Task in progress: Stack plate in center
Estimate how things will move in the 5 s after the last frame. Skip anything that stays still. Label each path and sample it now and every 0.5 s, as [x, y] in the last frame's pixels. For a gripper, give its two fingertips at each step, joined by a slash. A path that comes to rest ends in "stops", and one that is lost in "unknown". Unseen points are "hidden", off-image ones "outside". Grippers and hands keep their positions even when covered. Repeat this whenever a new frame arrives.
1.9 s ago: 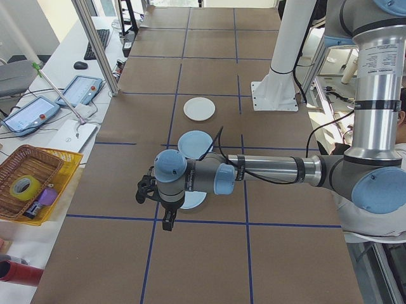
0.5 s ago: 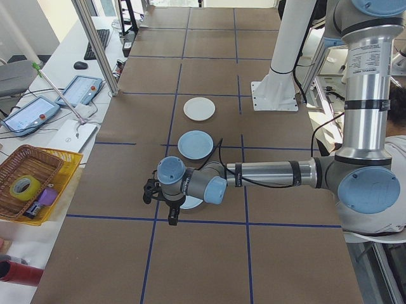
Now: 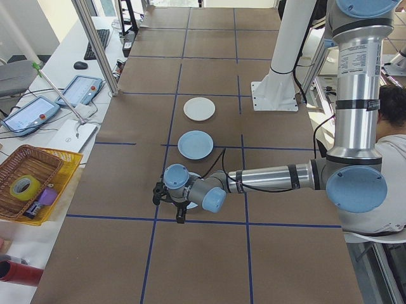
light blue plate: [188, 191] [188, 191] [188, 191] [188, 189] [188, 182] [188, 175] [189, 167] [191, 158] [194, 148] [195, 142] [195, 144]
black robot gripper: [180, 224]/[181, 215] [180, 222]/[181, 213] [180, 221]/[181, 211] [179, 218]/[181, 208] [179, 212]/[181, 202] [178, 206]/[180, 196] [178, 197]/[180, 188] [181, 183]/[183, 176] [184, 170]/[186, 163] [186, 157]/[188, 151] [186, 147]/[188, 141]

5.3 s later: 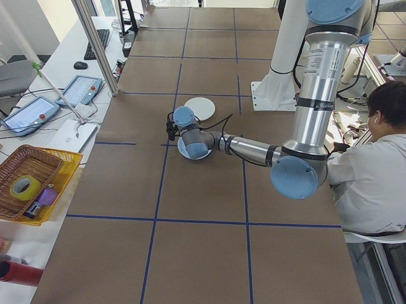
white plate: [199, 109] [199, 109] [199, 109] [199, 109] [198, 108] [191, 106] [190, 115] [194, 130] [196, 135] [197, 140] [196, 142]
black robot gripper: [187, 141]/[188, 135] [189, 127]/[191, 121] [192, 124]/[193, 119] [194, 122]/[195, 117] [195, 120]/[196, 116] [193, 119]/[194, 115] [195, 132]/[196, 127] [199, 150]/[200, 144] [200, 157]/[201, 151] [200, 163]/[201, 157] [199, 166]/[200, 159]

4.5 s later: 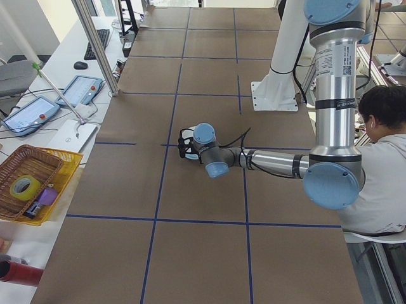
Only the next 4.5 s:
black robot gripper: [200, 163]/[201, 156] [199, 166]/[200, 159] [195, 175]/[196, 168] [186, 193]/[188, 186] [181, 210]/[183, 203] [178, 221]/[180, 213] stops

